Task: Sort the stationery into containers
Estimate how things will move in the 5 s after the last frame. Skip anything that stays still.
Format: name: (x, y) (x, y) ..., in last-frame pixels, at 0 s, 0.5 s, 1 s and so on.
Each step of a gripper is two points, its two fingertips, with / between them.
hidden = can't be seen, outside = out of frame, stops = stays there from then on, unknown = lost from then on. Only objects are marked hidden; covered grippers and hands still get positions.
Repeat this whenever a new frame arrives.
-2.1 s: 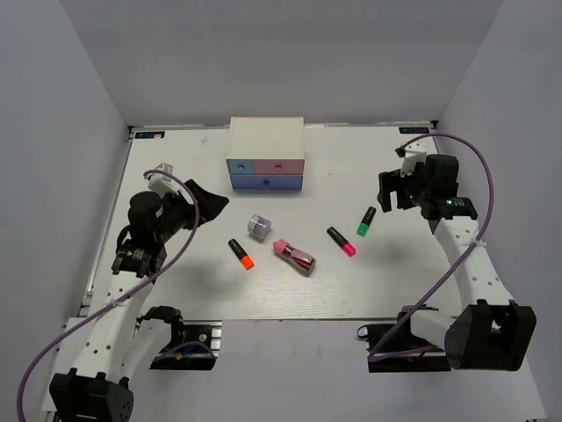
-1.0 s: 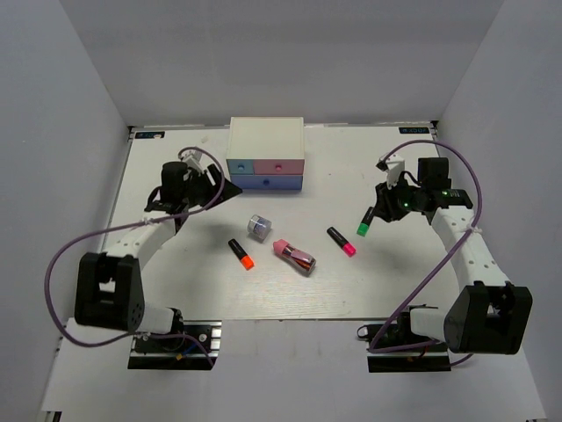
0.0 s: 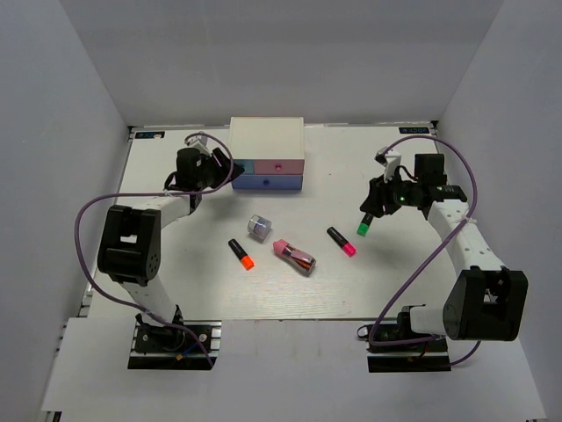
small light blue drawer: (240, 166) (240, 166) (239, 166) (238, 165) (236, 168) (234, 179) stops
robot's left gripper: (233, 173)/(243, 169) (242, 171)/(247, 169) (236, 171)/(244, 167) (236, 166)/(240, 165) (236, 175)/(240, 174) (233, 195)/(238, 194) (225, 201)/(242, 198) (220, 223)/(228, 223) (235, 220)/(254, 223) (249, 217)/(271, 225) (247, 221)/(269, 229)
robot's right gripper: (361, 207)/(370, 201) (361, 207)/(370, 201) (361, 207)/(370, 201) (361, 207)/(370, 201) (361, 207)/(370, 201) (359, 208)/(368, 201) (345, 221)/(355, 203) (331, 217)/(331, 216) (327, 213)/(337, 196) (332, 222)/(343, 206) (334, 219)/(346, 203)

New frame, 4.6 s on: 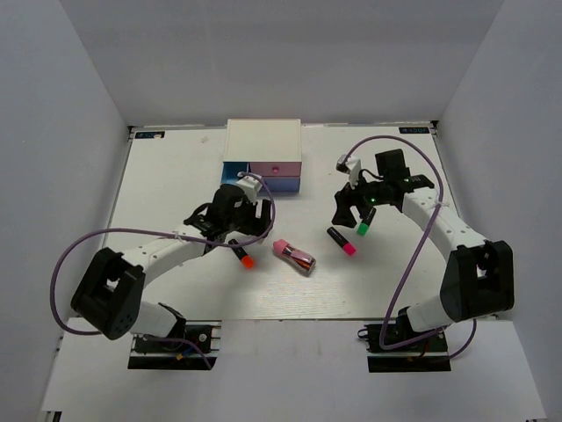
small clear round jar: (259, 227) (259, 227) (272, 200) (281, 183) hidden hidden (235, 175) stops
robot's left gripper: (248, 216)/(271, 224) (249, 222)/(269, 229) (258, 224)/(273, 230) (260, 162)/(278, 164) (225, 160)/(243, 158) (221, 167)/(238, 167) (223, 168)/(241, 168) (222, 168)/(242, 168) (233, 173)/(233, 173) (242, 202)/(242, 202) (240, 200)/(240, 200)
robot's right gripper: (332, 221)/(344, 205) (334, 219)/(346, 203) (334, 221)/(346, 204) (342, 214)/(342, 214) (344, 218)/(345, 217) stops

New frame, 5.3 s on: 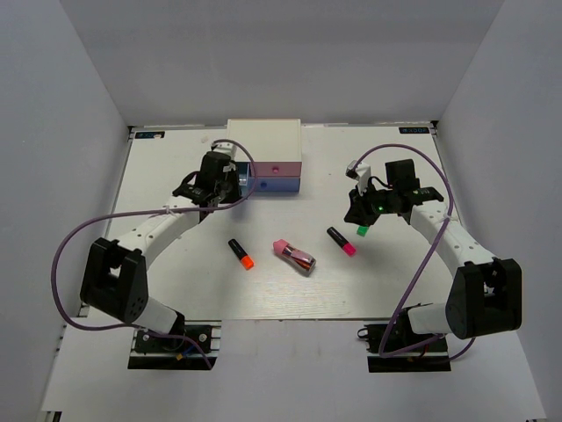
small light blue drawer: (236, 178) (237, 173) (237, 169) stops
robot's left gripper: (239, 191)/(239, 191) (241, 182)/(241, 182) (241, 171)/(241, 171) (244, 169)/(244, 169) (226, 201)/(245, 200) (217, 237)/(237, 231) (213, 248)/(232, 240) stops
robot's right gripper: (345, 219)/(346, 218) (345, 219)/(346, 218) (345, 219)/(346, 217) (345, 219)/(347, 217) (331, 223)/(340, 206) (298, 203)/(304, 197) (269, 179)/(281, 183) (267, 169)/(275, 174) (274, 171)/(282, 175) (275, 169)/(284, 173) (276, 166)/(284, 170)

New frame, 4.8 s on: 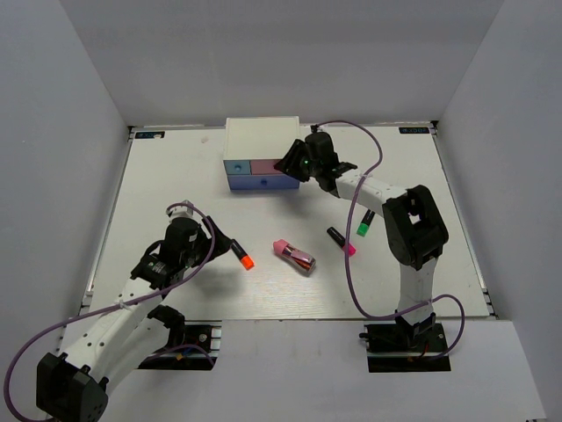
orange-capped highlighter: (241, 254) (241, 254) (241, 254) (241, 254) (241, 254) (241, 254) (241, 254) (244, 255) (258, 223) (271, 192) hidden
robot's left gripper: (211, 250)/(230, 241) (211, 251)/(230, 242) (211, 251)/(231, 242) (212, 251)/(231, 242) (217, 250)/(236, 241) (219, 256)/(238, 245) (230, 252)/(247, 242) (240, 257)/(247, 255) (259, 225)/(266, 224) (285, 154)/(292, 159) (283, 148)/(288, 154)
robot's right gripper: (277, 166)/(285, 170) (274, 167)/(282, 172) (275, 164)/(279, 167) (275, 165)/(278, 167) (282, 184)/(285, 186) (273, 184)/(291, 193) (289, 197)/(309, 192) (309, 207)/(327, 197) (324, 207)/(326, 206) (326, 216)/(330, 212) (330, 222)/(339, 212)

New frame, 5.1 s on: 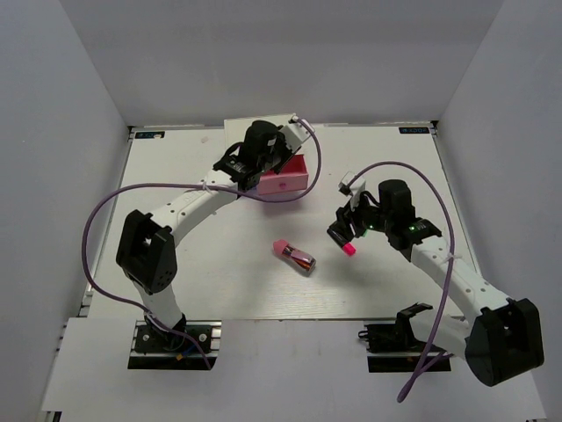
pink-capped highlighter: (341, 241) (341, 241) (341, 241) (341, 241) (344, 243) (330, 194) (293, 160) (279, 174) stops
robot's left gripper: (281, 147)/(287, 153) (272, 154)/(285, 169) (256, 127)/(283, 143) (221, 220)/(248, 216) (222, 247)/(243, 235) (228, 254)/(249, 241) (229, 256)/(249, 244) (230, 258)/(250, 246) (232, 257)/(252, 245) (243, 255)/(255, 248) (248, 256)/(262, 250)
robot's right gripper: (330, 226)/(339, 214) (332, 233)/(342, 221) (335, 244)/(345, 229) (339, 247)/(349, 235) (344, 247)/(348, 242) (330, 199)/(333, 191) (295, 165)/(296, 157) (283, 172)/(283, 158) (287, 159)/(287, 159) (339, 221)/(339, 205) (367, 248)/(357, 226)

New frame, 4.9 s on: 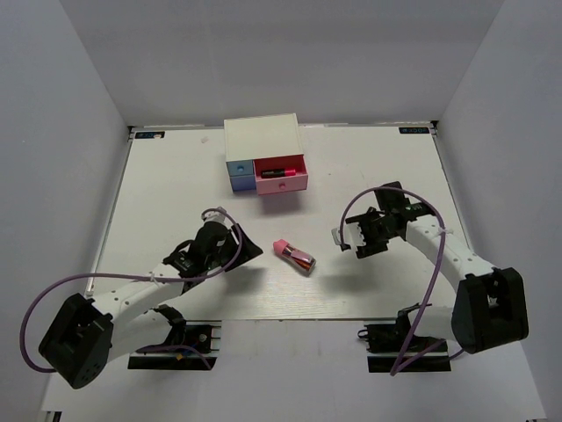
green-capped highlighter: hidden hidden hidden (366, 222) (343, 189) (301, 158) (287, 169) (279, 174) (278, 171) (278, 167) hidden
robot's right gripper: (364, 247)/(358, 228) (368, 233)/(356, 214) (370, 233)/(359, 218) (371, 228)/(364, 221) (342, 203)/(339, 196) (288, 159)/(288, 150) (276, 169)/(277, 156) (279, 179)/(279, 179) (284, 186)/(284, 186) (280, 166)/(280, 166) (274, 165)/(274, 165)

